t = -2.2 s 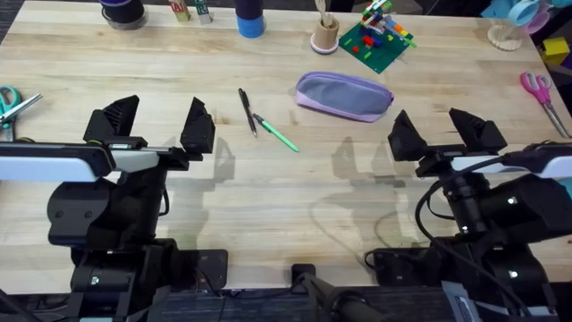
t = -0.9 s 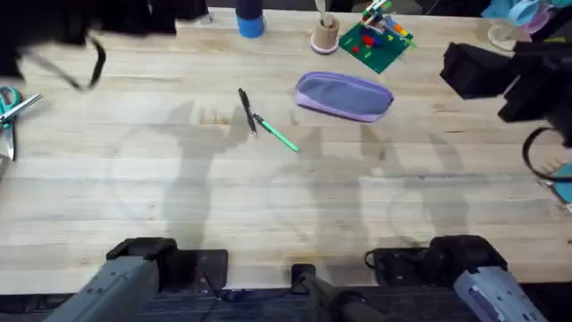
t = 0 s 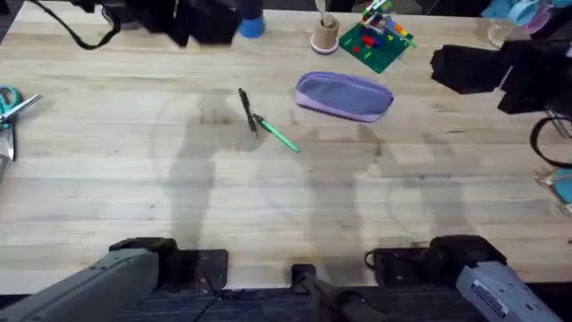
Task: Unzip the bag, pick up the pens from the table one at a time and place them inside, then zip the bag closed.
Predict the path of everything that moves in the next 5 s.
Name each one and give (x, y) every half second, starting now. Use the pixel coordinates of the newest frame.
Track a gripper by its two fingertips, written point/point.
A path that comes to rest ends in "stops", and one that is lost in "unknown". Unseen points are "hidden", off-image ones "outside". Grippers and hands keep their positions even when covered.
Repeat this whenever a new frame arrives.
robot's left gripper: outside/(236, 14) outside/(255, 49) outside/(260, 52) (285, 33)/(288, 75) (311, 55)/(310, 93) (313, 54)/(314, 91) (319, 78)/(319, 79) stops
robot's right gripper: (440, 54)/(497, 53) (440, 55)/(497, 53) (440, 55)/(497, 53) (440, 55)/(497, 53) (440, 55)/(497, 53) (440, 55)/(497, 53) (440, 55)/(497, 53) (440, 55)/(497, 53) (434, 65)/(474, 64) (436, 97)/(458, 93) (442, 89)/(470, 77)

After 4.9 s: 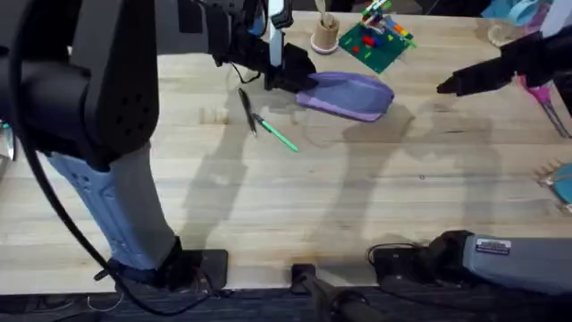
purple zippered pencil bag: (345, 97) (345, 97) (344, 98) (344, 98) (344, 98) (344, 99) (347, 99) (348, 99) (341, 96) (337, 93) (333, 89)
robot's right gripper: (441, 88)/(470, 76) (442, 88)/(471, 75) (427, 97)/(448, 78) (401, 100)/(415, 76) (385, 106)/(393, 86) (388, 95)/(388, 95) (401, 88)/(401, 88) (394, 90)/(394, 90) (372, 79)/(372, 79) (361, 79)/(361, 79) (344, 79)/(344, 79)

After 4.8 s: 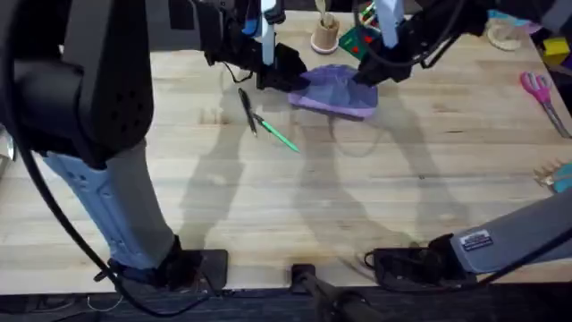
purple zippered pencil bag: (334, 90) (330, 88) (329, 85) (328, 84) (327, 79) (325, 72) (328, 75) (333, 81) stops
robot's right gripper: (353, 76)/(353, 76) (336, 75)/(336, 75) (329, 70)/(329, 70) (329, 70)/(329, 70) (324, 60)/(324, 60) (308, 42)/(308, 42) (274, 42)/(274, 42) (277, 49)/(278, 31) (303, 67)/(309, 33) (335, 62)/(357, 24) (357, 42)/(403, 52)

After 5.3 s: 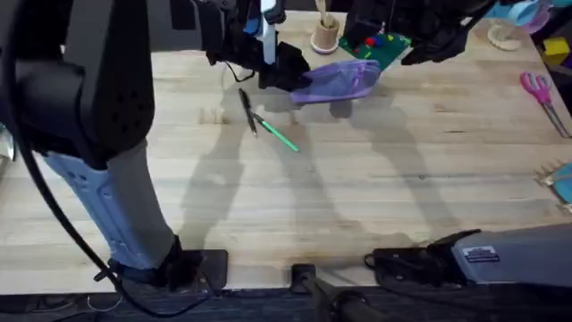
robot's right gripper: (358, 46)/(405, 58) (366, 66)/(414, 74) (346, 76)/(389, 83) (346, 70)/(389, 77) (338, 70)/(378, 77) (345, 71)/(378, 78) (350, 71)/(365, 74) (358, 72)/(358, 72) (362, 66)/(362, 66) (359, 62)/(359, 62) (326, 64)/(327, 64)

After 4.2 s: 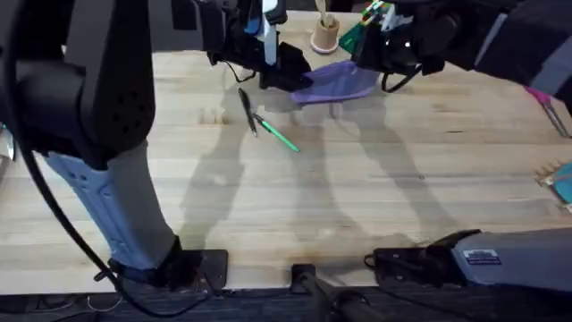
robot's left gripper: (315, 79)/(315, 79) (314, 79)/(314, 79) (313, 79)/(313, 79) (310, 79)/(310, 79) (310, 79)/(310, 79) (311, 79)/(311, 79) (312, 79)/(312, 79) (318, 66)/(318, 100) (288, 25)/(301, 55) (278, 30)/(296, 59) (275, 31)/(293, 59)
robot's right gripper: (365, 61)/(365, 61) (351, 61)/(351, 61) (317, 64)/(317, 64) (307, 65)/(307, 65) (292, 70)/(292, 70) (292, 72)/(298, 73) (313, 63)/(359, 60) (346, 67)/(395, 58) (364, 29)/(415, 2) (358, 23)/outside (373, 1)/outside

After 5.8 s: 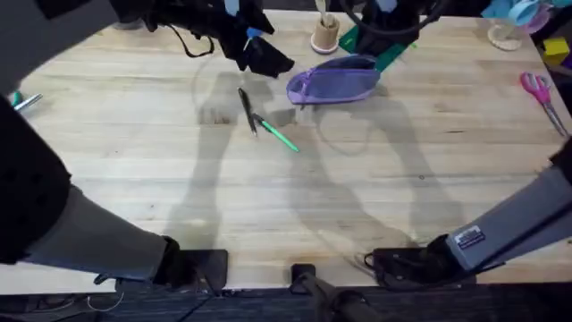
robot's left gripper: (275, 31)/(293, 59) (275, 31)/(293, 59) (275, 31)/(293, 59) (275, 31)/(293, 59) (273, 36)/(292, 62) (231, 65)/(267, 60) (224, 76)/(260, 61) (218, 87)/(256, 74) (220, 101)/(256, 91) (226, 105)/(248, 99) (239, 100)/(239, 99)
robot's right gripper: (355, 49)/(355, 49) (345, 70)/(345, 70) (338, 77)/(338, 76) (338, 98)/(336, 65) (339, 83)/(346, 46) (361, 50)/(386, 3) (372, 53)/(403, 8) stops

